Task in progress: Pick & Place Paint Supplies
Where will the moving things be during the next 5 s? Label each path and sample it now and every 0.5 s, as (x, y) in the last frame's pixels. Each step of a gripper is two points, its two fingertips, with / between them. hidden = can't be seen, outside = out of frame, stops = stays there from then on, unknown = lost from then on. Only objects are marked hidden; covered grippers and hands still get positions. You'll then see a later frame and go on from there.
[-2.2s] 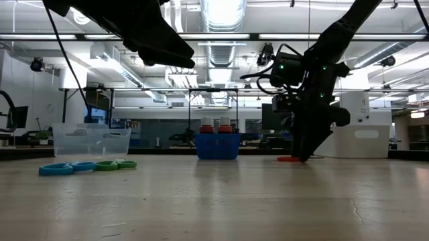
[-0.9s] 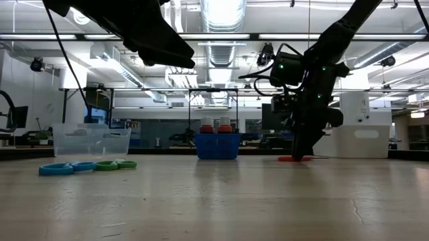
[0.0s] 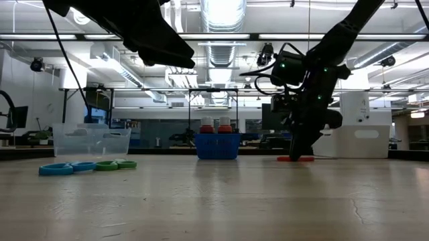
red-handled scissors: (303, 159) (302, 159) (299, 157) (288, 139) (275, 117) (262, 93) (261, 87) (253, 84) (243, 80) (234, 75) (233, 68)
robot's left gripper: (193, 65)/(191, 55) (193, 65)/(191, 55) (192, 68)/(189, 59) (192, 68)/(187, 62) (192, 74)/(178, 80) (199, 52)/(182, 75) (224, 39)/(216, 69) (227, 30)/(218, 60) (225, 15)/(214, 47) (226, 12)/(212, 43) (225, 13)/(212, 43)
robot's right gripper: (293, 163)/(293, 163) (293, 164)/(293, 164) (288, 159)/(287, 159) (280, 141)/(280, 141) (263, 106)/(262, 106) (252, 74)/(252, 74) (251, 73)/(251, 73) (259, 77)/(258, 77) (232, 82)/(232, 82) (232, 52)/(232, 53) (231, 38)/(230, 38)

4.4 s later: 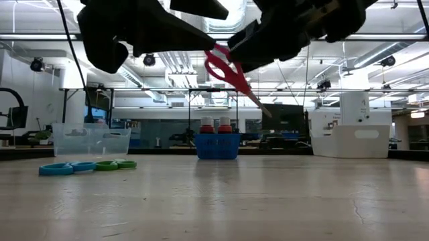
red-handled scissors: (235, 76) (233, 69) (232, 62) (235, 62) (235, 61) (235, 60) (233, 65) (220, 76) (172, 78) (145, 89) (129, 95)
robot's left gripper: (226, 13)/(212, 43) (225, 13)/(212, 43) (224, 17)/(213, 41) (220, 37)/(219, 39) (221, 36)/(220, 39) (221, 37)/(219, 40) (219, 40)/(218, 42) (209, 52)/(208, 54) (169, 60)/(169, 62) (133, 60)/(133, 61) (125, 92)/(126, 94)
robot's right gripper: (232, 59)/(231, 59) (230, 42)/(230, 42) (230, 36)/(230, 36) (232, 35)/(232, 35) (232, 35)/(232, 35) (234, 29)/(232, 30) (246, 21)/(224, 37) (252, 26)/(228, 42) (262, 27)/(237, 44) stops

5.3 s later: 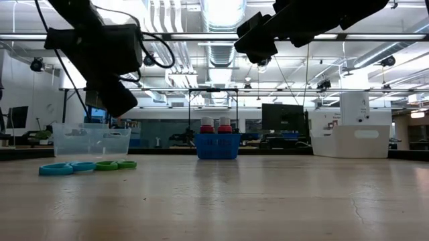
red-handled scissors: hidden (95, 120) (95, 122) (94, 123) (95, 135) (96, 149) (97, 152) stops
robot's left gripper: (119, 98)/(119, 100) (106, 109)/(107, 110) (98, 109)/(99, 110) (95, 111)/(96, 112) (96, 111)/(97, 112) (95, 109)/(99, 114) (95, 110)/(99, 116) (111, 118)/(115, 122) (148, 105)/(146, 100) (149, 17)/(133, 8) (123, 70)/(108, 70)

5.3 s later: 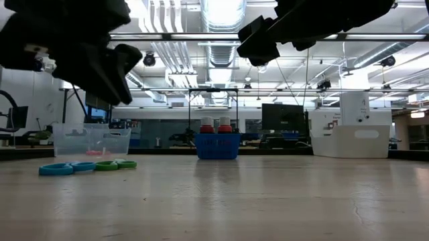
green-handled scissors: (115, 164) (115, 164) (115, 164) (115, 164) (115, 164) (118, 164) (124, 163) (134, 164) stops
robot's left gripper: (128, 102)/(117, 103) (129, 107)/(118, 109) (121, 115)/(110, 117) (117, 137)/(108, 140) (113, 149)/(105, 151) (106, 154)/(104, 154) (99, 169)/(97, 170) (107, 156)/(99, 157) (134, 142)/(121, 148) (137, 145)/(125, 150) (137, 162)/(125, 167)
robot's right gripper: (268, 37)/(242, 52) (290, 3)/(265, 18) outside outside outside/(343, 1) outside/(342, 5) stops

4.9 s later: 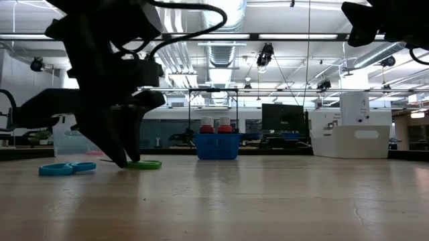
green-handled scissors: (133, 164) (132, 164) (130, 163) (132, 163) (133, 160) (139, 146) (169, 133) (186, 161) stops
robot's left gripper: (135, 162)/(123, 167) (128, 170)/(116, 174) (128, 172)/(124, 173) (129, 172)/(129, 172) (129, 167)/(129, 167) (138, 146)/(138, 146) (149, 104)/(149, 104) (144, 105)/(144, 105) (171, 106)/(168, 110) (181, 132)/(169, 141) (179, 150)/(166, 158)
robot's right gripper: outside/(341, 7) outside/(341, 8) outside/(341, 8) outside/(341, 8) (356, 6)/(337, 16) (361, 8)/(340, 19) (361, 11)/(340, 22) stops

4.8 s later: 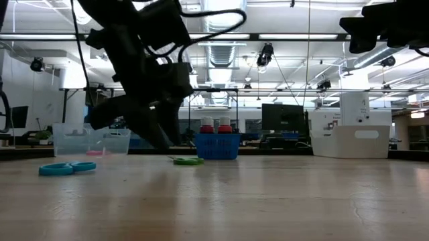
green-handled scissors: (186, 161) (186, 161) (186, 161) (186, 160) (186, 160) (174, 159) (169, 159) (164, 160) (160, 160) (158, 161) (153, 160)
robot's left gripper: (178, 145)/(166, 153) (180, 152)/(169, 159) (180, 154)/(172, 158) (176, 164)/(168, 168) (177, 172)/(172, 175) (178, 170)/(177, 170) (170, 164)/(169, 164) (164, 162)/(164, 162) (157, 166)/(154, 167) (153, 170)/(152, 171) (147, 163)/(147, 163)

